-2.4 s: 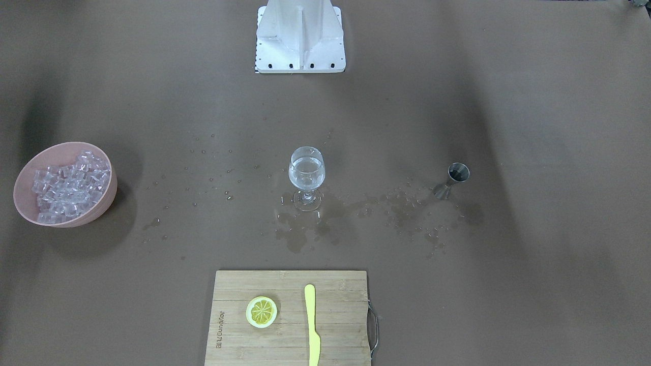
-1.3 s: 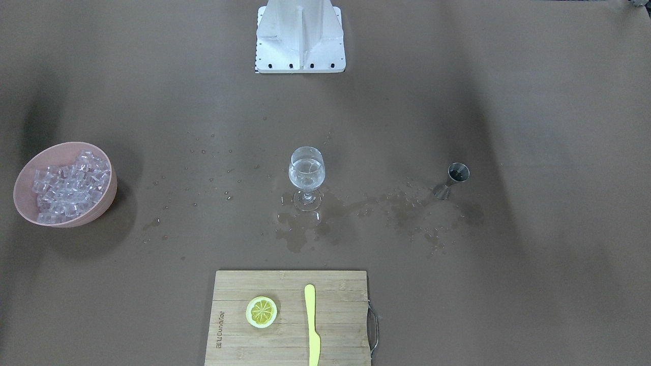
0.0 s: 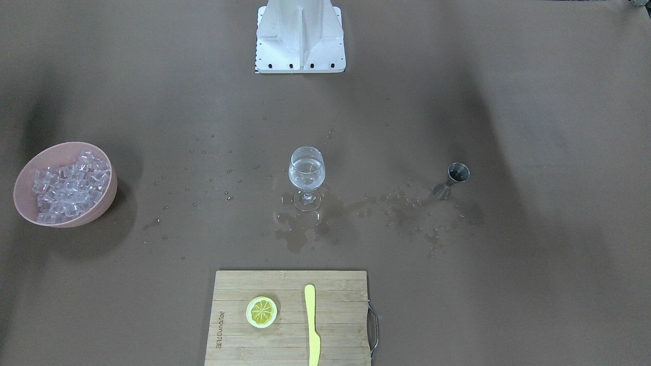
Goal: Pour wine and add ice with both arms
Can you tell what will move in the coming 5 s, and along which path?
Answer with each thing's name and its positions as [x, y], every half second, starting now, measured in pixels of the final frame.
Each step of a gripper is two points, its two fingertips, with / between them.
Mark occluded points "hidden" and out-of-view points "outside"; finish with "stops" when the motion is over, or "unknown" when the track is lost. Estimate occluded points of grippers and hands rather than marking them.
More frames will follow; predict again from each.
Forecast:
robot's left gripper: outside outside outside [641, 163]/[606, 147] [557, 181]/[525, 163] [524, 182]/[493, 160] [513, 174]/[481, 151] [510, 162]/[478, 141] [475, 159]/[444, 141] [450, 169]/[420, 151] [477, 172]/[444, 158]

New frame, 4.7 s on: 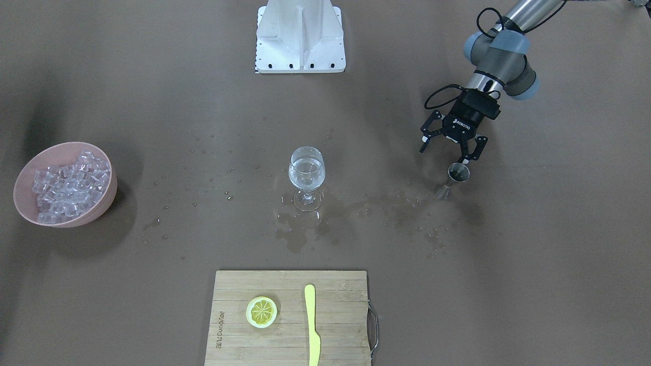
robot's left gripper: [452, 171]/[421, 154] [484, 172]/[450, 159] [482, 175]/[447, 163] [469, 181]/[434, 169] [461, 185]/[427, 174] [460, 185]/[426, 174] [462, 186]/[428, 175] [467, 191]/[433, 181] [465, 196]/[432, 186] [455, 200]/[436, 194] [450, 201]/[440, 198]

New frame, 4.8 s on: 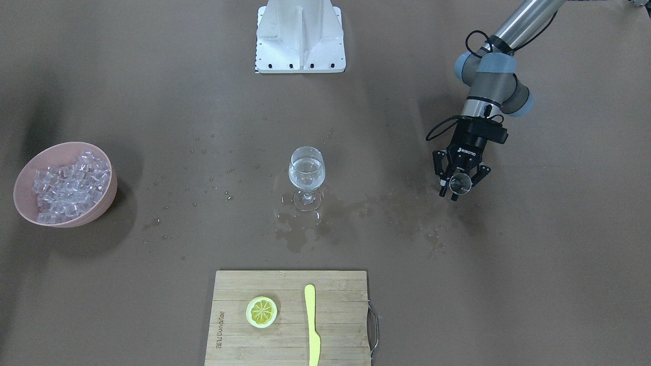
steel jigger: [456, 183] [436, 180] [417, 178] [393, 176] [380, 173] [375, 167] [368, 171] [362, 174] [355, 170] [350, 166] [346, 161]
robot's left gripper: [452, 201]/[441, 198] [443, 203]/[433, 199] [412, 198]/[402, 193] [389, 195]/[378, 190] [371, 197]/[359, 191] [374, 195]/[362, 189] [363, 195]/[352, 192] [362, 197]/[353, 194] [358, 195]/[350, 193] [344, 185]/[337, 183] [341, 180]/[336, 180]

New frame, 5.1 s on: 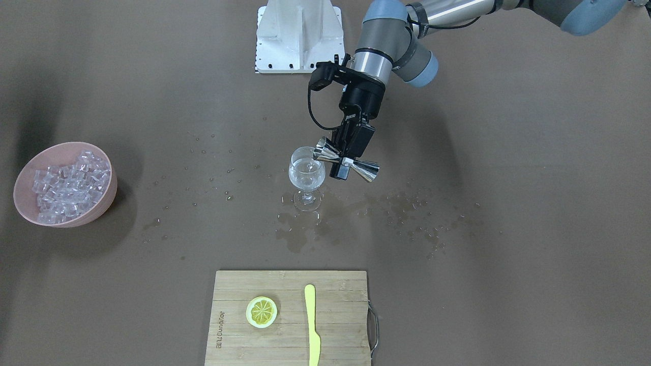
steel jigger: [345, 161] [340, 159] [338, 157] [342, 151] [347, 146] [362, 144] [421, 157] [501, 186] [566, 216] [571, 224] [574, 229]
robot's left gripper: [340, 180]/[335, 179] [334, 177]/[330, 177] [328, 177]/[327, 178] [325, 177]/[325, 178] [327, 174]/[329, 175] [353, 162]/[349, 163] [406, 173]/[393, 171] [529, 212]/[514, 213] [573, 237]/[561, 239] [574, 242]/[563, 244] [572, 244]/[562, 246]
robot's right gripper: outside outside outside outside outside outside outside outside [17, 178]/outside [30, 162]/outside [52, 151]/[10, 164]

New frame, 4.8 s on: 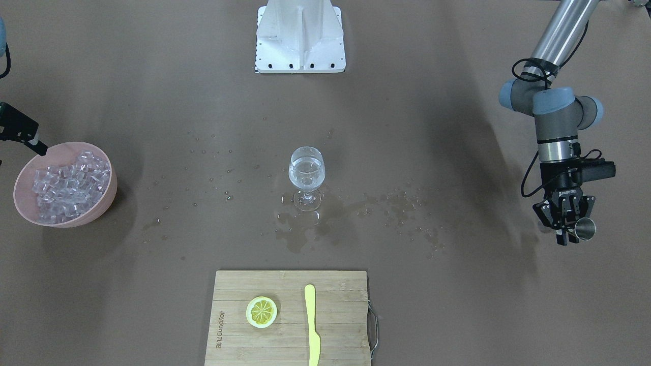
steel jigger: [575, 229] [572, 230] [569, 230] [566, 232] [561, 236] stops
robot's left gripper: [573, 243]/[563, 245] [571, 245]/[561, 247] [569, 244]/[559, 246] [569, 244]/[557, 246] [572, 241]/[552, 245] [577, 229]/[543, 234] [568, 192]/[536, 193] [568, 153]/[540, 149] [603, 139]/[576, 139] [617, 138]/[589, 139] [619, 141]/[590, 142]
robot's right gripper: [43, 153]/[0, 166] [64, 150]/[22, 163] [68, 152]/[27, 164] [70, 152]/[28, 164] [71, 152]/[30, 164] [72, 152]/[31, 164] [73, 151]/[32, 163] [78, 153]/[36, 163] [83, 157]/[39, 163] [86, 171]/[44, 175] [97, 184]/[58, 190]

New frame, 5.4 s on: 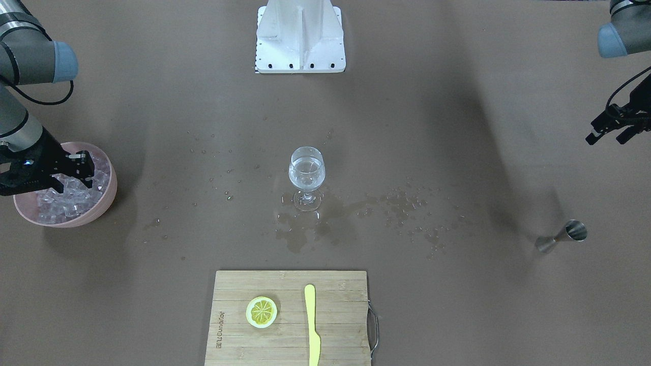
clear ice cube: [76, 187] [79, 187] [84, 187] [171, 182] [257, 177] [304, 170] [307, 162] [308, 161] [307, 167] stops
robot's left gripper: [618, 143]/[589, 143] [616, 145]/[588, 146] [615, 147]/[587, 148] [614, 148]/[587, 150] [614, 153]/[586, 155] [613, 157]/[586, 159] [614, 160]/[586, 162] [614, 160]/[586, 162] [613, 163]/[586, 165] [612, 171]/[584, 173] [611, 174]/[583, 176]
robot's right gripper: [90, 186]/[62, 191] [80, 187]/[68, 189] [92, 187]/[80, 189] [190, 173]/[178, 174] [288, 176]/[276, 177] [316, 171]/[304, 172] [316, 163]/[305, 164] [321, 163]/[296, 164] [260, 171]/[218, 174] [71, 200]/[25, 209] outside

